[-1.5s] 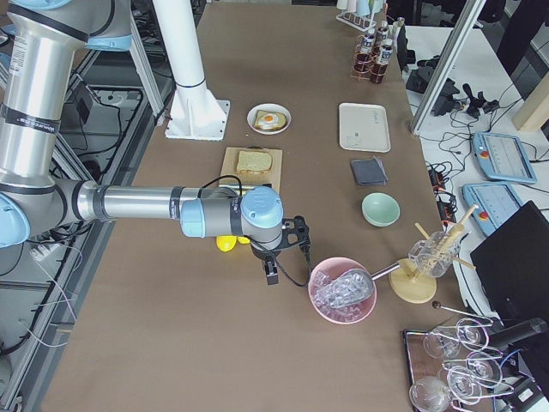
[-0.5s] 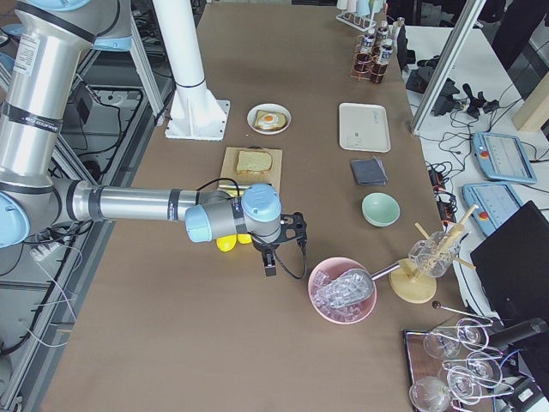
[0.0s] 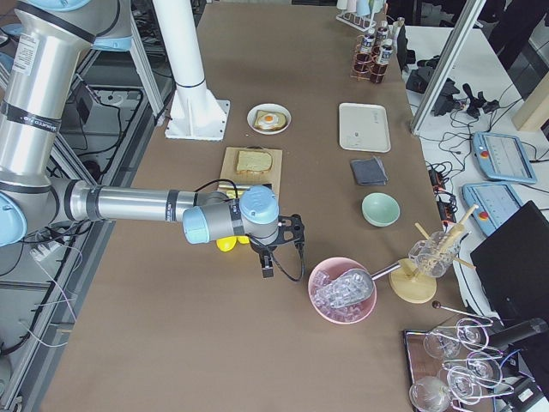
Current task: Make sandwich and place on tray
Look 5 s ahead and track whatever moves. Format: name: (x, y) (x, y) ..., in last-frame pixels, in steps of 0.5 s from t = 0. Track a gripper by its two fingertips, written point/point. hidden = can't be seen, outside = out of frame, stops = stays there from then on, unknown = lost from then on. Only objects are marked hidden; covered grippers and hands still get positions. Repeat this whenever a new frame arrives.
robot's right gripper: (264, 243)/(268, 271) (262, 244)/(265, 272) (262, 244)/(265, 272) (271, 236)/(272, 264) (278, 218)/(276, 245) (279, 194)/(277, 219) (273, 164)/(270, 187) (261, 149)/(258, 170) (254, 152)/(252, 171) (253, 156)/(251, 172) (250, 159)/(248, 174)

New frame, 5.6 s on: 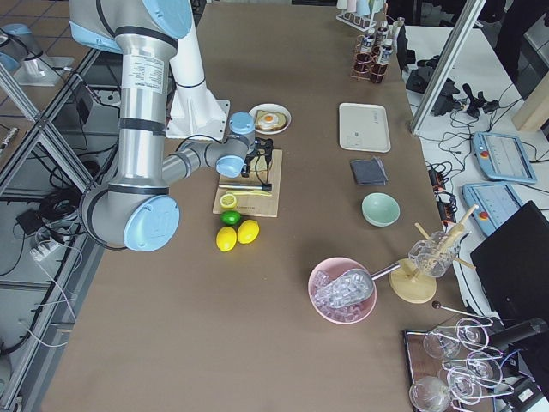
plain bread slice: (254, 161) (254, 161) (254, 161) (259, 148) (265, 133) (270, 119) stops
robot's right gripper: (248, 162)/(247, 175) (248, 165)/(247, 173) (247, 169)/(247, 170) (249, 158)/(249, 160) (258, 133)/(258, 134) (260, 115)/(260, 116) (259, 113)/(259, 114) (262, 113)/(262, 114) (262, 116)/(262, 117) (261, 118)/(261, 119) (266, 111)/(265, 123)

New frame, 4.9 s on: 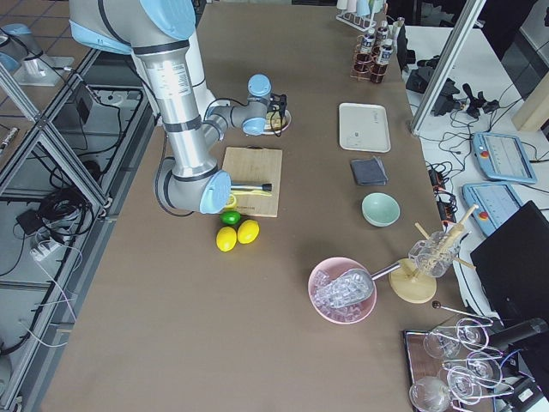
robot's left gripper: outside outside (288, 12)/(288, 15) (288, 39)/(288, 43) (281, 65)/(282, 69) (275, 79)/(275, 84) (276, 90)/(276, 96) (274, 96)/(274, 102) (273, 99)/(273, 105) stops
robot's right gripper: (264, 113)/(263, 122) (277, 108)/(274, 127) (291, 118)/(287, 138) (294, 138)/(292, 159) (295, 151)/(294, 173) (294, 164)/(293, 187) (290, 176)/(289, 199) (289, 181)/(288, 204) (287, 183)/(287, 206) stops

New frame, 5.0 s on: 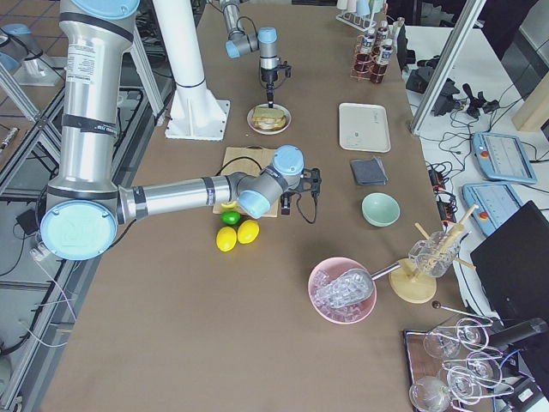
plain bread slice: (269, 115) (269, 115) (276, 113) (290, 109) (304, 105) (319, 104) (338, 107) (356, 110) (367, 114) (366, 117) (365, 120)
white round plate: (269, 118) (269, 119) (276, 117) (290, 113) (304, 109) (320, 109) (338, 112) (356, 115) (367, 118) (366, 121) (365, 124)
bread slice with fried egg: (269, 120) (270, 121) (277, 119) (291, 115) (305, 111) (321, 110) (339, 113) (357, 116) (368, 119) (367, 122) (365, 125)
robot's left gripper: (272, 103)/(272, 107) (272, 105)/(272, 106) (272, 105)/(272, 106) (277, 102)/(277, 102) (293, 94)/(293, 94) (325, 93)/(325, 93) (353, 96)/(354, 96) (361, 100)/(361, 100) (362, 102)/(362, 102) (360, 106)/(360, 106) (359, 109)/(359, 109)
robot's right gripper: (285, 185)/(285, 209) (284, 185)/(283, 209) (284, 186)/(283, 209) (284, 187)/(283, 211) (280, 194)/(279, 219) (281, 200)/(279, 226) stops

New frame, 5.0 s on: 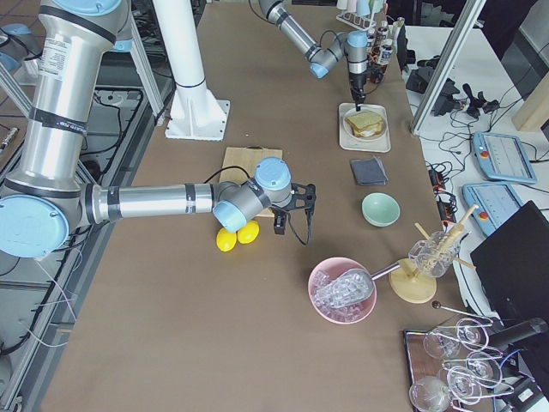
robot's left gripper: (359, 109)/(359, 109) (357, 108)/(359, 110) (358, 100)/(361, 104) (347, 72)/(349, 76) (333, 32)/(332, 35) outside outside outside outside stops
robot's right gripper: (284, 202)/(282, 228) (284, 202)/(282, 228) (285, 201)/(283, 226) (287, 201)/(285, 227) (287, 218)/(288, 245) (281, 241)/(285, 269) (279, 252)/(283, 280) (276, 256)/(278, 286) (277, 251)/(279, 281) (271, 254)/(271, 284) (268, 255)/(268, 285)

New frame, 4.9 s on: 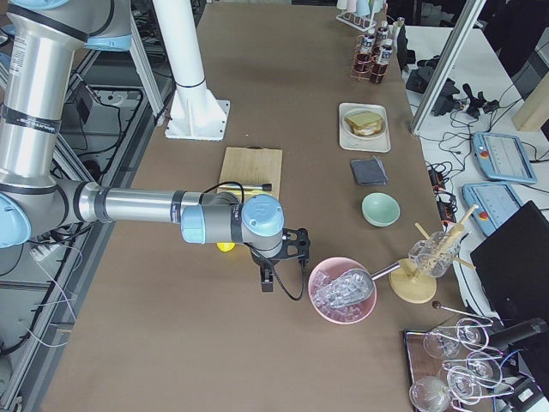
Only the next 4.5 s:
robot's right gripper: (268, 255)/(268, 285) (267, 259)/(267, 289) (264, 263)/(263, 293) (261, 265)/(260, 295) (257, 269)/(255, 300) (259, 266)/(259, 295) (271, 251)/(272, 280) (275, 248)/(276, 277) stops

